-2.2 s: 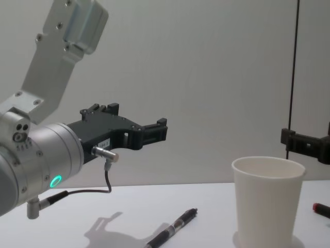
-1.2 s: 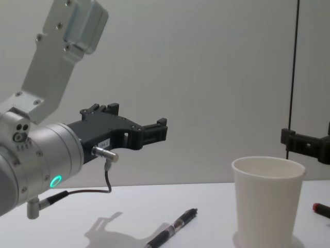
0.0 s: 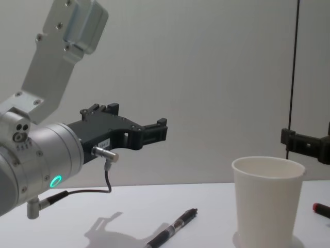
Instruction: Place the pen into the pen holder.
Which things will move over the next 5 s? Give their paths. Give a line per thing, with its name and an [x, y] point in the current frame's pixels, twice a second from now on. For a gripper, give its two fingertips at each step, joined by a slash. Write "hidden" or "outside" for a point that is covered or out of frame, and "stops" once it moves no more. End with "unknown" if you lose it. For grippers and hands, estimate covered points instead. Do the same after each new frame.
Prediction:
right gripper: [285, 136]/[329, 129] [271, 129]/[314, 122] [264, 134]/[303, 127] [261, 146]/[294, 140] [258, 159]/[285, 152] [278, 168]/[307, 161] [291, 182]/[322, 173] [295, 198]/[326, 189] [301, 213]/[329, 204] [302, 214]/[327, 206] [302, 214]/[324, 206]

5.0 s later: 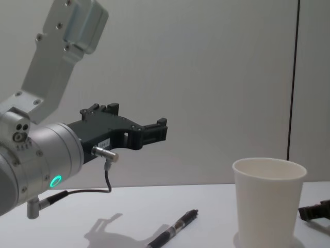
black marker with red ends: [323, 210] [323, 210] [323, 210] [323, 210] [324, 213] [325, 206] [326, 197] [326, 183] [325, 148] [324, 112] [320, 89]
right gripper: [302, 214]/[324, 206] [304, 213]/[323, 207] [305, 213]/[322, 207] [307, 212]/[320, 208] [309, 211]/[319, 208] [310, 203]/[318, 200] [309, 192]/[318, 190] [308, 176]/[317, 173] [306, 136]/[314, 134] [303, 96]/[312, 95] [294, 65]/[303, 65]

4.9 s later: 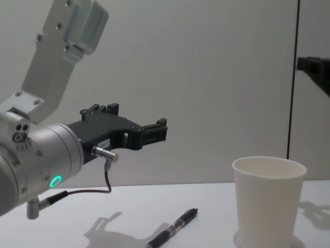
black marker with red ends: [324, 84] [307, 97] [292, 80] [274, 98] [262, 110] [249, 121] [245, 125] [245, 127] [247, 130] [249, 133] [251, 135]
right gripper: [301, 64]/[310, 63] [271, 62]/[280, 62] [252, 35]/[261, 36] [233, 51]/[242, 52] [223, 64]/[232, 65] [213, 76]/[223, 77] [209, 82]/[219, 83] [209, 84]/[219, 84] [210, 84]/[220, 85] [210, 86]/[221, 86] [211, 88]/[221, 88]

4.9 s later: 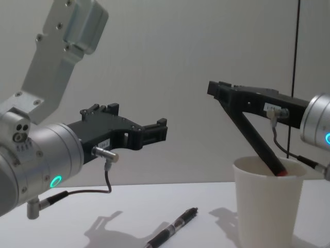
black marker with red ends: [251, 134] [252, 137] [260, 161] [262, 179] [259, 184] stops
left gripper: [114, 110]/[163, 129] [114, 110]/[163, 129] [114, 110]/[163, 129] [114, 110]/[163, 129] [114, 110]/[163, 129] [114, 110]/[163, 129] [114, 110]/[163, 129] [114, 120]/[163, 139] [115, 146]/[162, 165] [119, 183]/[167, 202] [128, 201]/[177, 222]
right gripper: [211, 88]/[221, 88] [212, 91]/[222, 90] [207, 92]/[225, 91] [206, 89]/[234, 89] [207, 84]/[244, 85] outside outside outside outside outside outside

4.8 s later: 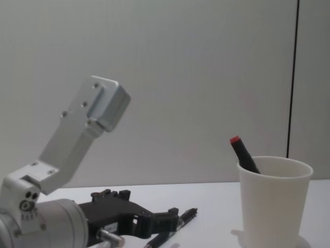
left gripper: [125, 197]/[174, 218] [132, 206]/[181, 229] [139, 216]/[187, 241] [139, 221]/[188, 245] [138, 225]/[187, 246] [137, 227]/[186, 246] [141, 231]/[185, 247] [147, 234]/[183, 247] [149, 235]/[181, 246] [151, 235]/[178, 245] [152, 236]/[175, 244]

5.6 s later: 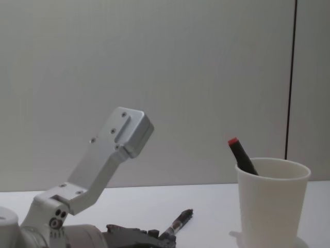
black and clear pen: [170, 231] [171, 232] [173, 232] [166, 194] [158, 157] [159, 110] [167, 57] [170, 48] [175, 52] [170, 55] [168, 56]
left gripper: [154, 237]/[172, 243] [156, 237]/[168, 242] [156, 237]/[167, 241] [149, 200]/[160, 203] [141, 162]/[152, 165] [141, 116]/[153, 120] [147, 65]/[160, 68] [150, 57]/[163, 59] [154, 60]/[168, 63] [149, 63]/[163, 66] [146, 64]/[160, 67]
right gripper: outside outside outside outside outside outside outside outside [317, 2]/[329, 32] [275, 11]/[292, 47] [251, 17]/[270, 56]

